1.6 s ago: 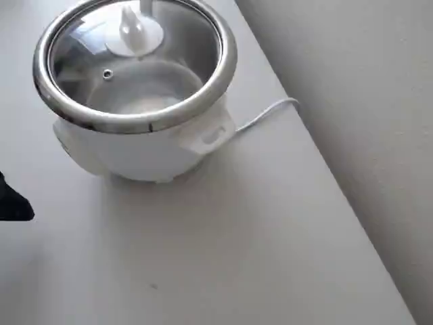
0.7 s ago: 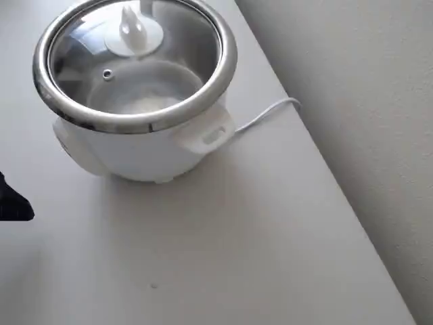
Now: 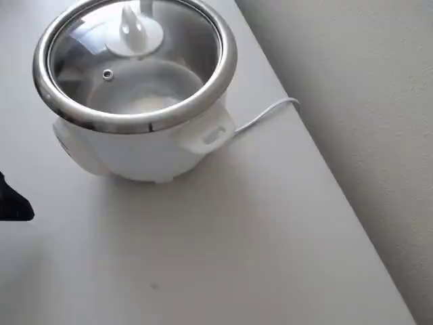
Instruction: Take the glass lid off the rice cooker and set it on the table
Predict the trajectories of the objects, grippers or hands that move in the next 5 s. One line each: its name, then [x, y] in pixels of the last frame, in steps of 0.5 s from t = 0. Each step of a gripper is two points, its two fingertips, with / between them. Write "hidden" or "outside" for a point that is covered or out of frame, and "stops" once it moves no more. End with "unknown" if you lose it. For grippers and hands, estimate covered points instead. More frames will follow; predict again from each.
glass lid with white handle: [135, 54] [135, 54] [135, 54] [135, 54] [135, 54] [135, 54] [135, 54] [134, 53] [129, 45] [119, 85] [103, 197]
black robot gripper: [31, 218]/[33, 214] [35, 222]/[38, 217] [38, 225]/[44, 220] [30, 197]/[32, 177] [20, 114]/[13, 70] [76, 23]/[65, 2] [110, 20]/[102, 4] [135, 16]/[130, 5] [126, 7]/[123, 2] [114, 52]/[116, 51] [98, 178]/[109, 178]

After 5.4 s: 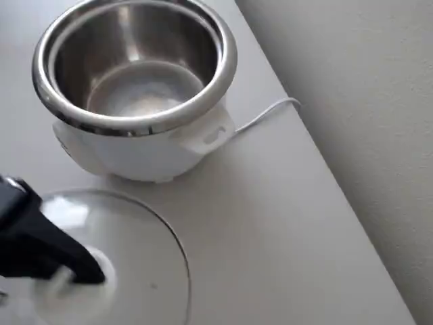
glass lid with white handle: [91, 287] [125, 295] [139, 289] [145, 284] stops
black robot gripper: [85, 279]/[104, 279] [122, 285]/[133, 286] [139, 276]/[151, 271] [123, 252]/[135, 243] [66, 209]/[71, 202] [38, 201]/[40, 196] [32, 210]/[35, 206] stops

